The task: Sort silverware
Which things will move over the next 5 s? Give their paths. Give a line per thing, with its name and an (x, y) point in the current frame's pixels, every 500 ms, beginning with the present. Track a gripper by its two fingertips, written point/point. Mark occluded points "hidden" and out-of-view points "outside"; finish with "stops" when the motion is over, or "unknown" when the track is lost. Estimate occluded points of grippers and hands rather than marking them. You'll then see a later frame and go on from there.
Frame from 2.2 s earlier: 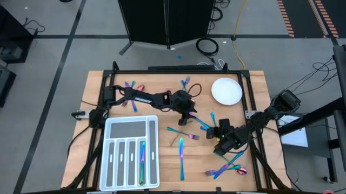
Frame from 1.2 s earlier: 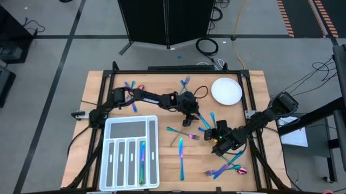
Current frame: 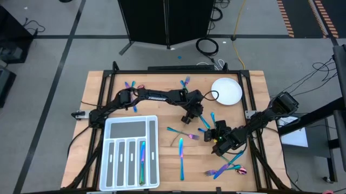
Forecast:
robot's right gripper: (209, 131)/(209, 131) (208, 129)/(208, 129) (213, 124)/(213, 124) (215, 123)/(215, 123) (218, 126)/(218, 126) (216, 121)/(216, 121) stops

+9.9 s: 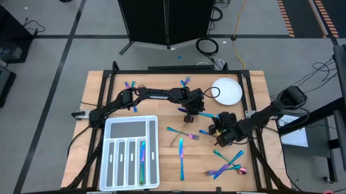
iridescent table knife: (196, 113) (196, 114) (196, 116) (196, 116) (195, 116) (196, 116) (197, 116) (197, 116) (197, 118) (197, 119) (197, 120)
robot's left gripper: (197, 112)/(197, 114) (198, 115)/(198, 116) (198, 116)/(197, 117) (185, 111)/(184, 112) (181, 106)/(181, 108) (180, 107)/(180, 108) (178, 110)/(178, 111) (178, 110)/(178, 111) (178, 110)/(178, 111) (187, 112)/(186, 114) (195, 115)/(194, 119)
robot's right gripper: (212, 117)/(212, 117) (206, 116)/(208, 115) (201, 117)/(204, 113) (201, 119)/(204, 116) (202, 120)/(203, 119) (202, 120)/(203, 118) (202, 120)/(203, 118) (204, 120)/(206, 118) (205, 121)/(208, 118) (206, 121)/(207, 121) (198, 122)/(198, 121)

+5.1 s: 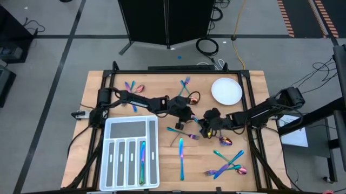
iridescent table knife: (197, 121) (196, 120) (195, 120) (195, 120) (193, 115) (189, 113) (188, 114) (187, 114) (183, 114) stops
robot's left gripper: (195, 115)/(194, 119) (192, 109)/(191, 112) (188, 106)/(188, 110) (180, 108)/(179, 111) (176, 108)/(176, 112) (170, 110)/(170, 113) (170, 110)/(170, 113) (170, 109)/(170, 112) (183, 110)/(183, 115) (185, 110)/(184, 118) (184, 110)/(183, 119)
robot's right gripper: (197, 121)/(198, 121) (200, 126)/(200, 126) (199, 126)/(199, 126) (203, 126)/(203, 126) (203, 118)/(203, 118) (201, 110)/(201, 110) (201, 114)/(201, 114) stops

